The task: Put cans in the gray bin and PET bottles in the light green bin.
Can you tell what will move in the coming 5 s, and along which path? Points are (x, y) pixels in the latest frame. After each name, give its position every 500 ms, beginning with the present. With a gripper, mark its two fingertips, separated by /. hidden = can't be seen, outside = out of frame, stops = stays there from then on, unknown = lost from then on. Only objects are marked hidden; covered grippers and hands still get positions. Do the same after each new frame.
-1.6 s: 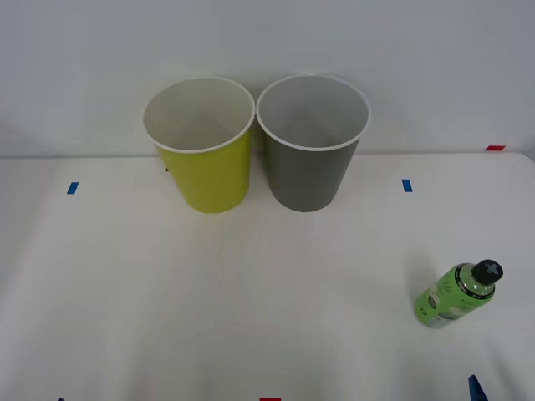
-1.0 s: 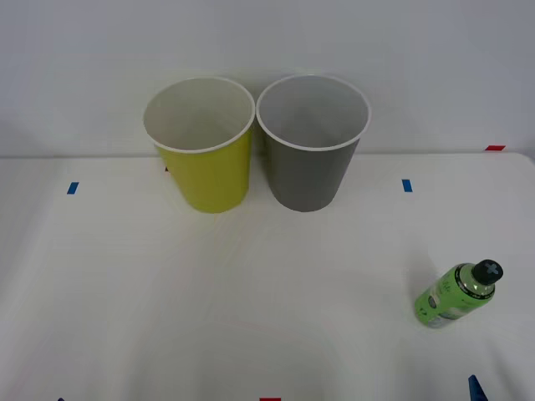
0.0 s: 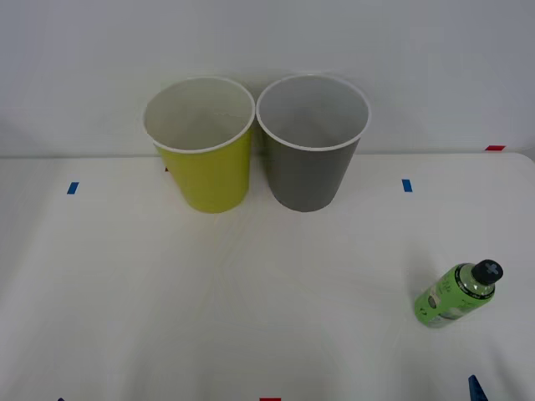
robot's right gripper: (476, 380)/outside (476, 380)/outside (476, 380)/outside (476, 380)/outside (470, 378)/outside (444, 360)/(515, 355) (425, 329)/(489, 321) (431, 306)/(496, 303) (426, 280)/(488, 281) (425, 275)/(487, 276) (444, 272)/(467, 272)

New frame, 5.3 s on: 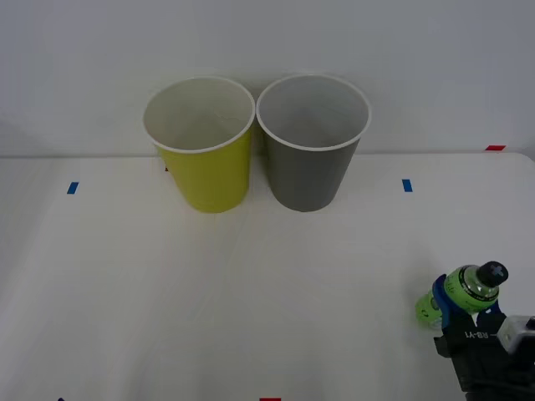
green-labeled PET bottle with black cap: (459, 296) (461, 294) (461, 269) (458, 220) (453, 180) (431, 135) (388, 83) (339, 36) (290, 22) (241, 7) (208, 2)
robot's right gripper: (450, 272)/(461, 272) (451, 272)/(462, 272) (453, 247)/(464, 246) (444, 194)/(456, 193) (436, 157)/(448, 156) (418, 113)/(430, 113) (373, 60)/(385, 61) outside outside outside outside

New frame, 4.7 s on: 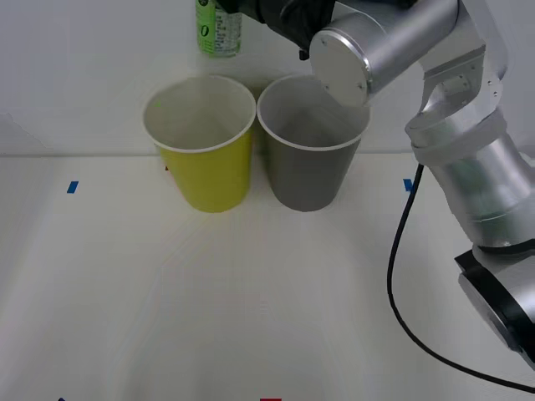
green-labeled PET bottle with black cap: (218, 0) (199, 3) (191, 4) (204, 80) (213, 149) (208, 157) (203, 153) (209, 152) stops
robot's right gripper: outside outside outside outside outside outside outside outside (433, 40)/(507, 33) (444, 102)/(515, 95) (434, 138)/(500, 136)

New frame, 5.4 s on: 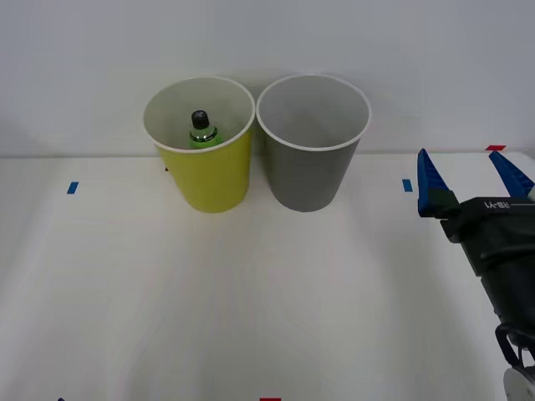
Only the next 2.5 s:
robot's right gripper: (425, 151)/(491, 153) (427, 202)/(489, 195) (440, 261)/(505, 250) (449, 321)/(515, 311) (457, 373)/(523, 364) (456, 387)/(523, 378)

